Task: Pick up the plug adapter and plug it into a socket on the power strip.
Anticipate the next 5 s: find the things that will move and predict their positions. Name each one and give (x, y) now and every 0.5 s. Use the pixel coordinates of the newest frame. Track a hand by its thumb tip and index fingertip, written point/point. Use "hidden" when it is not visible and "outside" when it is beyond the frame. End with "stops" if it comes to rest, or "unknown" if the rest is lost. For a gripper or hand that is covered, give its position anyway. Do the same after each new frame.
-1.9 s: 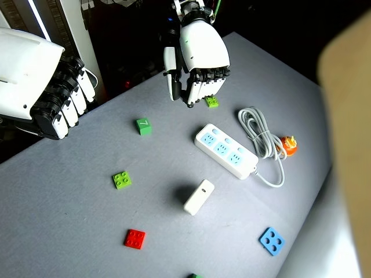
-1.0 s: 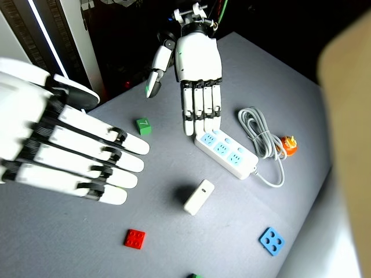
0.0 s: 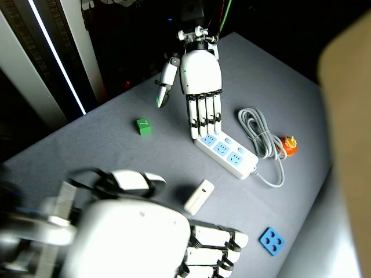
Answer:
white plug adapter: (199, 197) (199, 197) (199, 197) (199, 197) (199, 197) (199, 197) (198, 197) (196, 194) (202, 188) hidden hidden
left robot hand: (165, 183)/(246, 241) (181, 186)/(245, 221) (187, 186)/(242, 206) (186, 186)/(237, 209) (186, 188)/(237, 213) (188, 189)/(232, 214) (191, 191)/(217, 208) (191, 191)/(204, 200) (196, 185)/(209, 195) (211, 178)/(225, 188) (235, 174)/(249, 182)
right robot hand: (159, 107)/(195, 138) (158, 109)/(194, 140) (165, 112)/(202, 140) stops

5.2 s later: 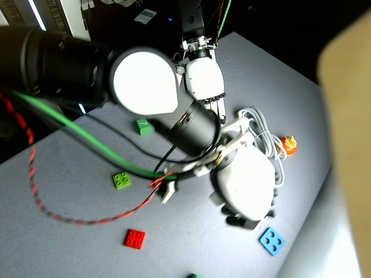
white plug adapter: hidden (246, 158) (245, 151) (244, 153) (243, 155) (242, 156) (241, 156) (240, 157) (241, 155) (239, 158) (239, 158)
left robot hand: (242, 174)/(257, 181) (246, 146)/(261, 155) (244, 140)/(258, 149) (242, 142)/(256, 152) (241, 145)/(254, 154) (240, 145)/(253, 155) (239, 146)/(252, 155) (238, 146)/(251, 156) (239, 145)/(252, 154) (236, 148)/(249, 157) (236, 148)/(249, 157)

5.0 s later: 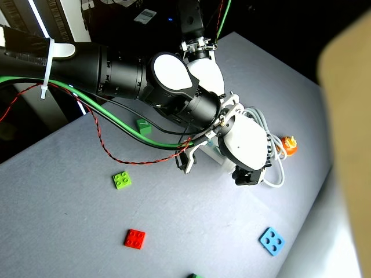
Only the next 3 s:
left robot hand: (236, 148)/(249, 157) (236, 148)/(249, 157) (234, 144)/(258, 151) (232, 139)/(268, 144) (229, 127)/(281, 142) (154, 142)/(208, 169) (125, 138)/(174, 169)
right robot hand: (164, 115)/(202, 141) (164, 115)/(202, 141) (165, 115)/(202, 141) (166, 116)/(203, 142) (172, 118)/(210, 145) (189, 114)/(228, 145) (199, 104)/(243, 123)

